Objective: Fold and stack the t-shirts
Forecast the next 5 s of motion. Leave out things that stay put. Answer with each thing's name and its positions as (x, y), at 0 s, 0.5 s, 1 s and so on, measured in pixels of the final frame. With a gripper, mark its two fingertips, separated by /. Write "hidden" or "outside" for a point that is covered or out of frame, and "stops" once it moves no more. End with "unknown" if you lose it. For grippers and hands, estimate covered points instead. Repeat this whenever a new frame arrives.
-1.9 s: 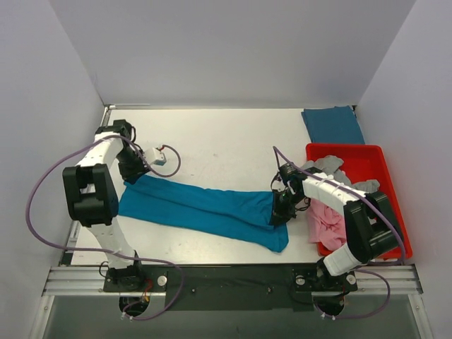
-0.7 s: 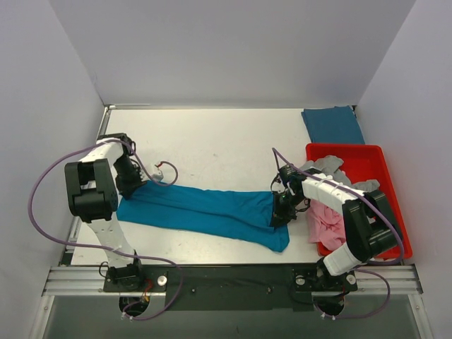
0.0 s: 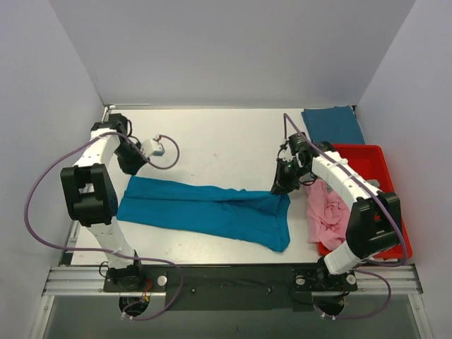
robot's left gripper: (135, 172)/(136, 175) (134, 191)/(135, 196) (131, 199)/(131, 199) (129, 179)/(129, 179) (131, 151)/(131, 151) (128, 187)/(128, 187) (125, 189)/(125, 190) (129, 182)/(129, 183) (187, 192)/(187, 192) (189, 207)/(189, 207) (170, 201)/(170, 201)
robot's right gripper: (270, 194)/(272, 195) (267, 206)/(269, 206) (267, 207)/(269, 208) (269, 206)/(271, 207) (271, 186)/(274, 187) (265, 228)/(268, 229) (262, 231)/(270, 233) (260, 206)/(262, 206) (260, 219)/(262, 220) (262, 224)/(265, 225) (269, 216)/(271, 217)

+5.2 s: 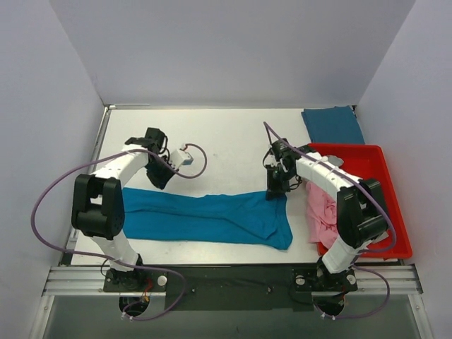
teal t-shirt: (208, 218) (208, 214) (208, 202) (210, 192) (217, 183) (223, 177) (226, 176) (231, 167) (231, 167) (232, 168) (242, 183)
robot's left gripper: (164, 189)/(164, 189) (140, 187)/(140, 187) (142, 196)/(142, 196) (138, 209)/(138, 209) (149, 200)/(151, 201) (168, 218)/(169, 219) (170, 218)/(173, 223) (179, 201)/(179, 211) (190, 218)/(189, 229) (191, 222)/(191, 234) (201, 230)/(198, 245)
robot's right gripper: (266, 199)/(268, 199) (268, 190)/(270, 191) (267, 147)/(269, 148) (270, 186)/(272, 187) (271, 138)/(272, 139) (273, 129)/(280, 136) (265, 130)/(266, 132) (262, 116)/(269, 128) (240, 211)/(256, 213) (235, 228)/(238, 229) (261, 247)/(263, 248)

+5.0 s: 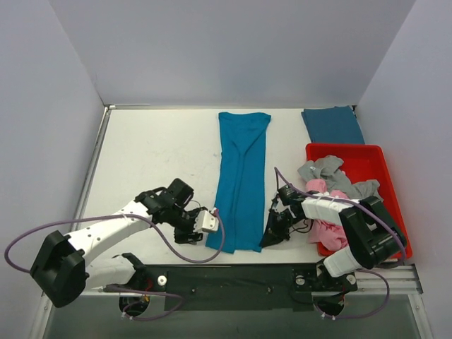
teal t-shirt: (242, 182) (245, 188) (245, 188) (244, 170) (244, 163) stops
robot's left gripper: (200, 230)/(197, 244) (222, 239)/(214, 252) (222, 247)/(222, 247) (228, 194)/(228, 194) (224, 166)/(224, 166) (225, 164)/(225, 164) (216, 132)/(225, 139) (223, 162)/(227, 167) (215, 163)/(220, 171) (226, 185)/(226, 200) (226, 197)/(226, 197)
robot's right gripper: (260, 245)/(262, 246) (267, 249)/(275, 253) (264, 253)/(267, 254) (265, 210)/(267, 211) (264, 171)/(267, 172) (266, 166)/(268, 167) (271, 151)/(280, 155) (265, 192)/(275, 196) (264, 199)/(274, 204) (263, 202)/(267, 205) (265, 203)/(267, 204)

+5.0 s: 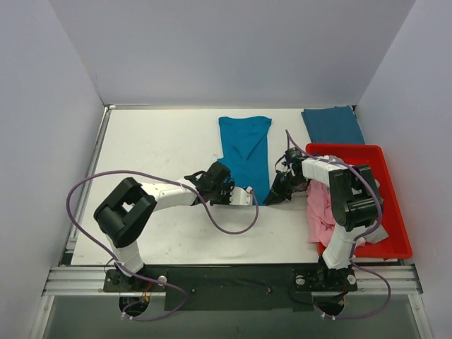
teal t-shirt: (244, 160) (246, 172) (246, 192) (246, 201) (246, 200) (246, 198) (246, 192) (246, 190) (240, 185) (271, 142) (292, 127)
robot's left gripper: (226, 197)/(226, 197) (217, 203)/(217, 203) (209, 199)/(209, 199) (227, 172)/(227, 172) (223, 171)/(227, 176) (218, 176)/(220, 177) (225, 189)/(226, 190) (213, 182)/(222, 183) (206, 180)/(216, 181) (193, 167)/(204, 170) (189, 169)/(199, 173)
robot's right gripper: (265, 203)/(267, 204) (264, 213)/(267, 214) (264, 211)/(267, 212) (273, 186)/(276, 188) (273, 179)/(279, 183) (268, 191)/(271, 192) (273, 190)/(275, 191) (266, 191)/(281, 197) (256, 182)/(258, 184) (283, 135)/(286, 135) (304, 112)/(307, 110)

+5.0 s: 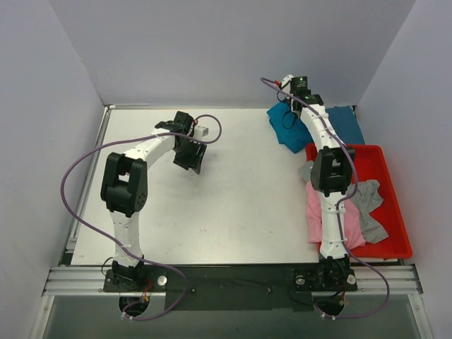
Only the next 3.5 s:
teal t-shirt: (292, 126) (314, 123) (325, 120) (327, 119) (331, 120) (335, 121) stops
robot's left gripper: (189, 169)/(199, 173) (187, 169)/(198, 173) (185, 170)/(196, 174) (184, 169)/(195, 174) (183, 169)/(194, 174) (182, 167)/(192, 173) (178, 159)/(189, 166) (174, 179)/(187, 184)
robot's right gripper: (304, 112)/(307, 110) (327, 106)/(329, 104) (337, 107)/(340, 105) (337, 102)/(340, 100) (351, 104)/(355, 101) (360, 99)/(382, 87) (303, 113)/(330, 104) (276, 187)/(299, 178)

